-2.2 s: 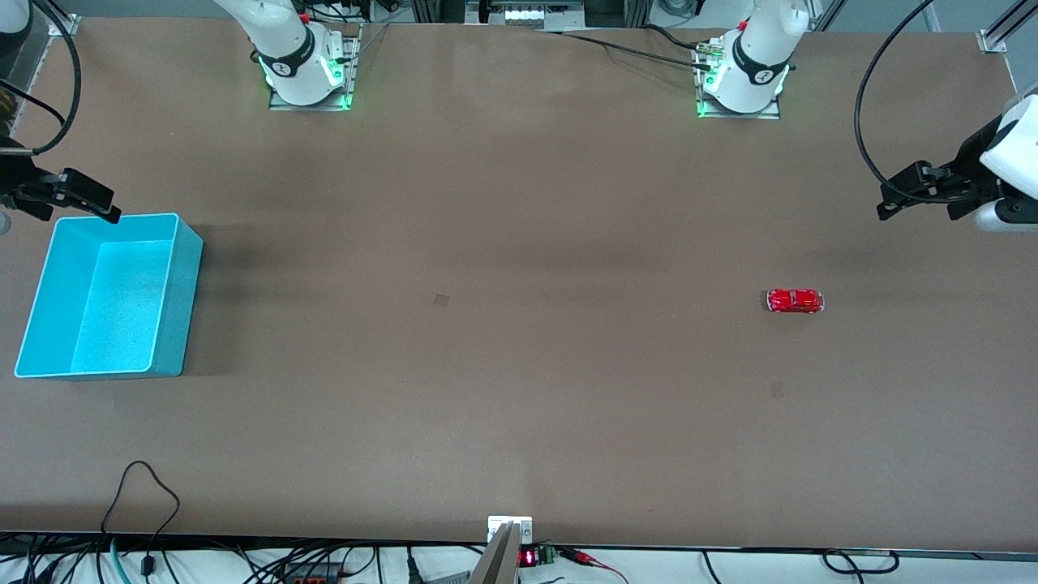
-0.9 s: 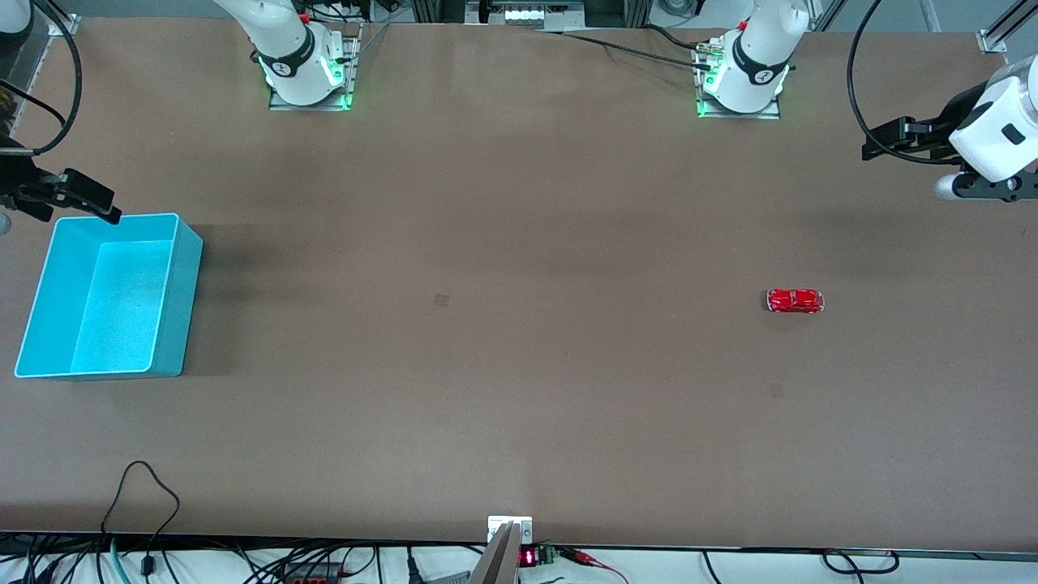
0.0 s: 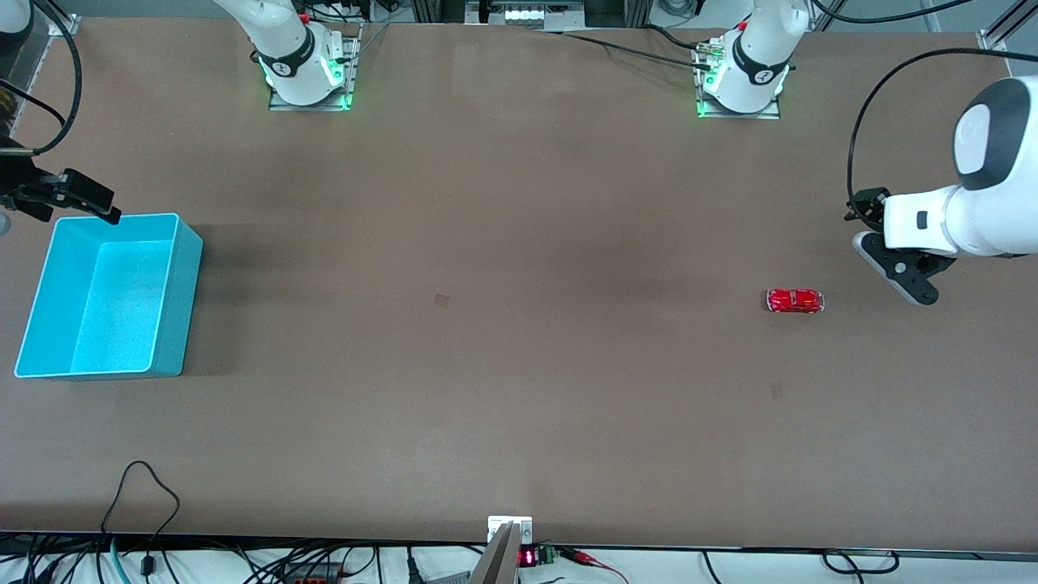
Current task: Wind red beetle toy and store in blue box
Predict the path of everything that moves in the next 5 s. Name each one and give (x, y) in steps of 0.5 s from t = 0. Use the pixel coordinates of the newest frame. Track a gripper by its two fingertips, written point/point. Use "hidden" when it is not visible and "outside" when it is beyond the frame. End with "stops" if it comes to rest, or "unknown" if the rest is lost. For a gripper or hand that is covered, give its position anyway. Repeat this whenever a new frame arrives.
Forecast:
red beetle toy car: (795, 300) (795, 300) (795, 300) (795, 300) (795, 300) (806, 301) (818, 302) (830, 303) (850, 305) stops
robot's left gripper: (850, 215)/(889, 253) (834, 250)/(856, 294) (809, 269)/(821, 311) (795, 274)/(803, 314) (799, 280)/(806, 317) (797, 291)/(800, 309) (798, 291)/(801, 309) (828, 293)/(832, 311) (854, 294)/(858, 312) (866, 295)/(870, 313) (859, 294)/(864, 320)

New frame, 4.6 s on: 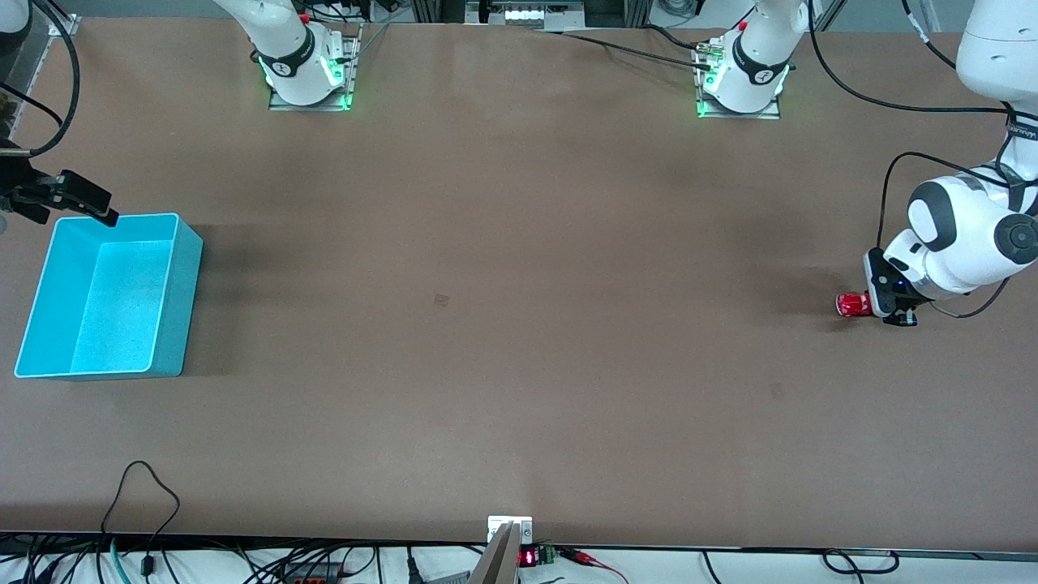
red beetle toy car: (864, 305) (855, 305) (690, 303) (524, 301) (380, 299) (268, 296) (230, 295) stops
robot's left gripper: (867, 295)/(871, 313) (861, 292)/(867, 324) (873, 284)/(882, 325) (887, 270)/(903, 313) (913, 246)/(936, 289) (969, 215)/(1000, 260) (976, 195)/(1014, 242) (923, 180)/(972, 218) (873, 202)/(936, 211) (875, 193)/(937, 195) (871, 204)/(934, 207)
robot's right gripper: (52, 218)/(115, 220) (52, 218)/(115, 220) (52, 218)/(115, 221) (52, 218)/(114, 221) (51, 218)/(114, 221) (51, 218)/(114, 221) (52, 219)/(115, 221) (53, 226)/(115, 230) (63, 229)/(123, 233) (106, 258)/(160, 256) (137, 292)/(185, 272)

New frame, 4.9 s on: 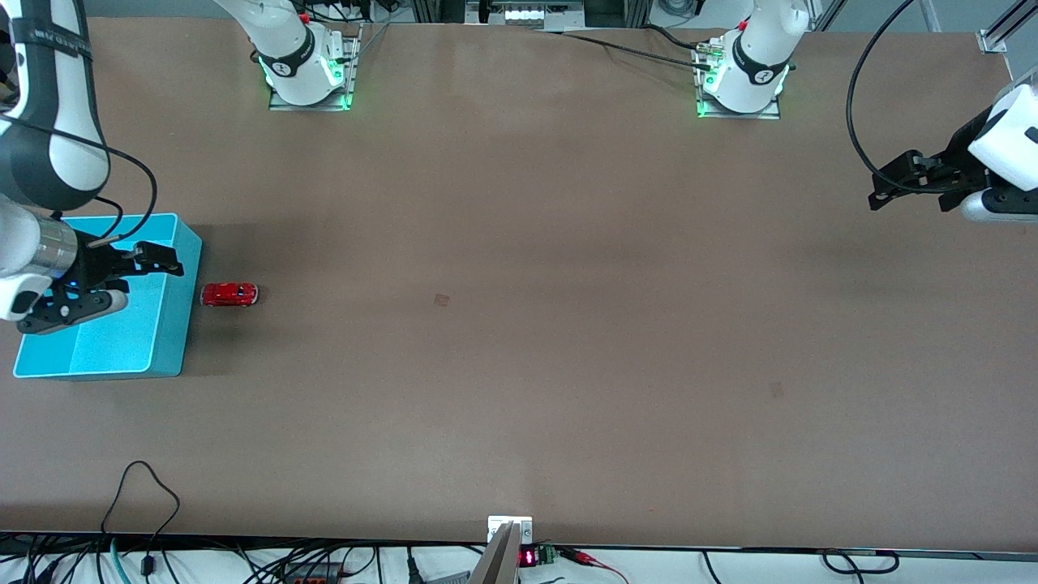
red beetle toy car: (230, 295) (230, 295) (230, 295) (230, 295) (230, 295) (230, 295) (232, 295) (236, 310) (171, 327) (115, 328) (115, 313)
robot's right gripper: (131, 286)/(181, 270) (170, 308)/(205, 273) (205, 310)/(221, 268) (212, 305)/(224, 264) (218, 306)/(230, 266) (221, 310)/(233, 271) (232, 303)/(238, 282) (237, 321)/(245, 300) (163, 350)/(183, 329) (105, 328)/(129, 321) (114, 317)/(135, 316)

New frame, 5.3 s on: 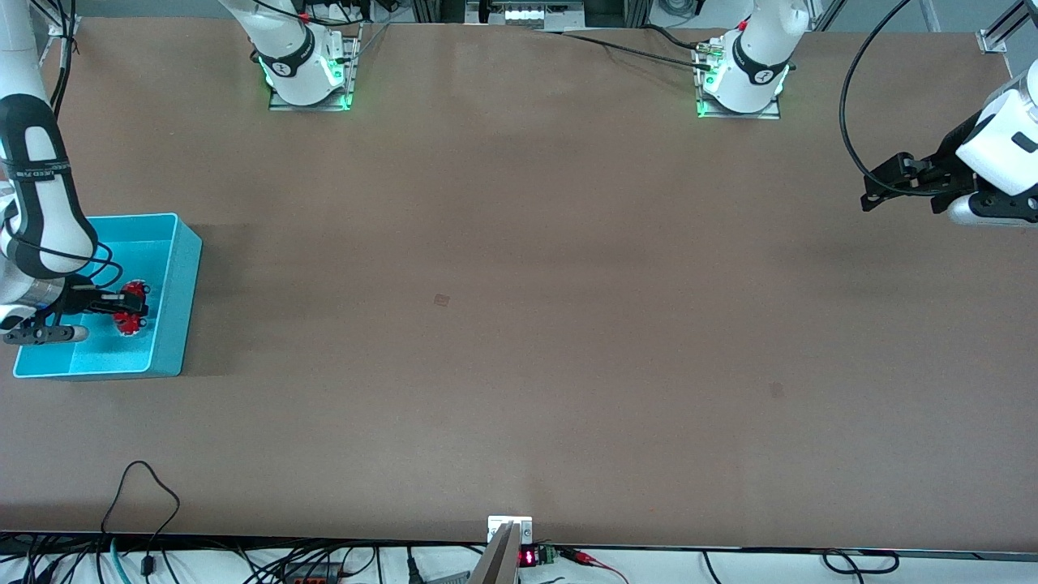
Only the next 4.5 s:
robot's right gripper: (125, 310)/(146, 309) (125, 307)/(149, 307) (101, 308)/(142, 308) (65, 314)/(115, 312) (95, 329)/(149, 328) (83, 254)/(140, 258) (65, 227)/(125, 232) (42, 220)/(103, 225) (53, 214)/(114, 218) (59, 206)/(119, 209)

